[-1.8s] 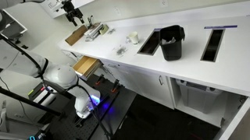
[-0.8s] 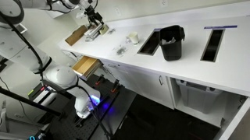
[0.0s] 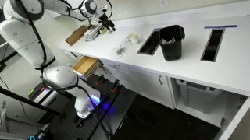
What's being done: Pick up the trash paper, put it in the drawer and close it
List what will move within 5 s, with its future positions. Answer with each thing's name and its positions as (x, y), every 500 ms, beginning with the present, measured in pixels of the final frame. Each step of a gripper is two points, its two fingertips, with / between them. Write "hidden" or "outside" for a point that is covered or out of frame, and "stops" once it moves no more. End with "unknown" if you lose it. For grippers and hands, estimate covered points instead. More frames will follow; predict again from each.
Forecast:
crumpled white paper: (128, 40) (128, 40) (128, 40) (128, 40) (128, 40) (125, 38) (119, 35) (105, 33) (103, 34) (90, 40) (75, 47)
gripper: (115, 30)/(110, 30) (120, 32)/(116, 32) (127, 35)/(123, 34) (128, 37)/(124, 36) (128, 38)/(126, 38) (126, 38)/(126, 38) (119, 34)/(119, 34) (104, 32)/(104, 32) (104, 33)/(104, 33) (89, 36)/(88, 36) (73, 47)/(72, 47)

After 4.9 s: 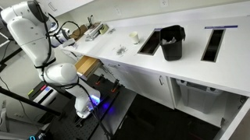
crumpled white paper: (75, 46) (75, 53) (79, 55) (83, 65) (80, 68) stops
gripper: (74, 45)/(74, 46) (73, 53)/(72, 53) (78, 54)/(78, 55) (78, 52)/(74, 53) (77, 48)/(71, 50) (77, 48)/(71, 51) (69, 57)/(63, 60) (67, 63)/(61, 66) (67, 64)/(62, 67) (65, 70)/(61, 73) (70, 69)/(70, 70)

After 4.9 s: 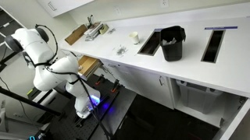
crumpled white paper: (80, 68) (80, 68) (80, 68) (80, 68) (80, 67) (82, 65) (85, 62) (87, 59) hidden hidden hidden
wooden drawer with white front: (86, 67) (86, 67) (86, 67) (86, 67) (86, 67) (87, 65) (89, 63) (91, 61) (92, 60) stops
gripper: (69, 69)/(69, 71) (71, 69)/(71, 69) (71, 70)/(71, 70) (73, 72)/(73, 72) (76, 73)/(76, 73) (79, 72)/(79, 72) (83, 68)/(83, 68) (87, 65)/(87, 65) (89, 63)/(89, 63) (91, 61)/(91, 61) (86, 63)/(86, 63)

